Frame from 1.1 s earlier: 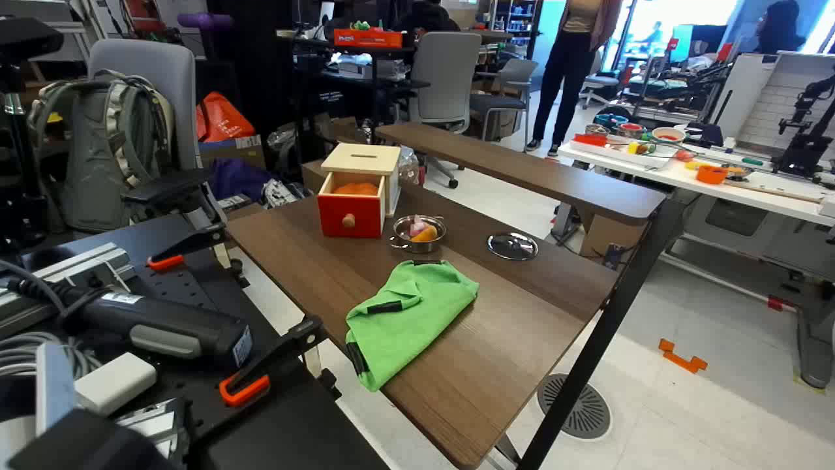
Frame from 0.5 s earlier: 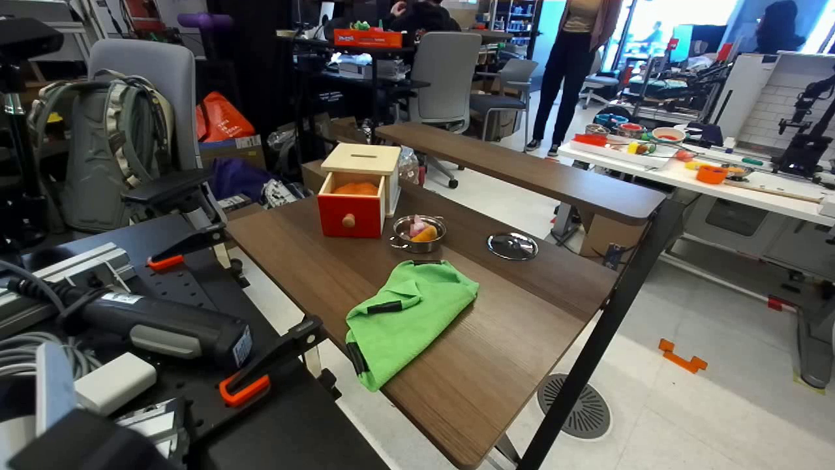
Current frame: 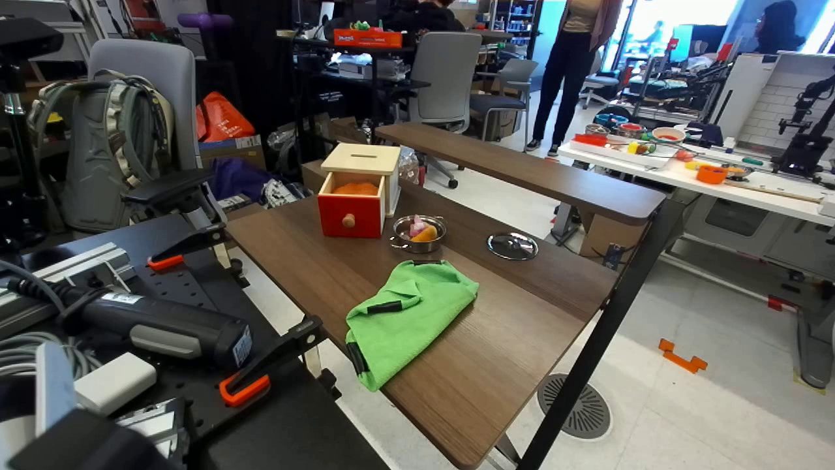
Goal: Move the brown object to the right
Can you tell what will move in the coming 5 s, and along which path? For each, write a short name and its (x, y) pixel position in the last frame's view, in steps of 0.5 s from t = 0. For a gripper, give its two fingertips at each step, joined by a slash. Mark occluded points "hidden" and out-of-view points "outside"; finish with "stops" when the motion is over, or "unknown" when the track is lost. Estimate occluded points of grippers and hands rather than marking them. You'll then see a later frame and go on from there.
brown and pink plush toy: (423, 232) (423, 232) (423, 232) (423, 232) (423, 232) (423, 232) (423, 233) (423, 234) (426, 236) (437, 225) (452, 209)
gripper: outside outside (334, 20)/(307, 9) (395, 80)/(372, 63) (429, 162)/(412, 140) (430, 215)/(415, 191) (425, 236)/(411, 212) (425, 238)/(416, 224) (422, 232)/(422, 231) (426, 227)/(426, 227) (439, 196)/(439, 196)

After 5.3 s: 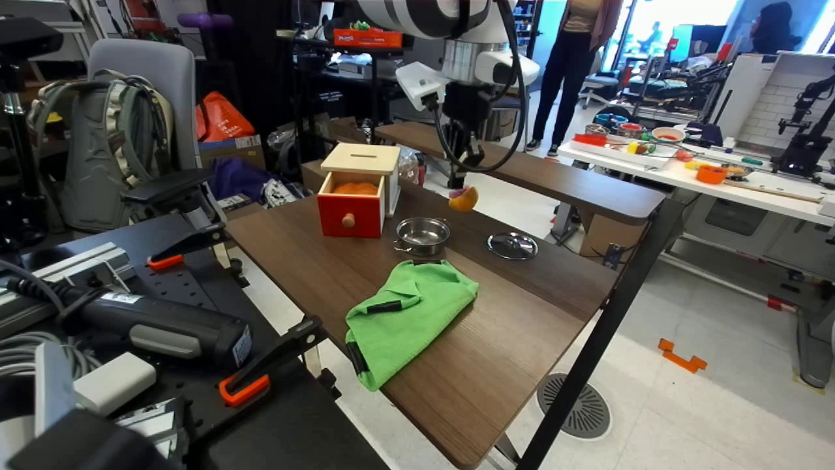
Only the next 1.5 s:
brown and pink plush toy: (462, 198) (475, 231) (485, 255) (488, 261)
gripper: (457, 188)/(457, 188) (477, 215)/(477, 215) (479, 250)/(479, 250) (490, 238)/(484, 224)

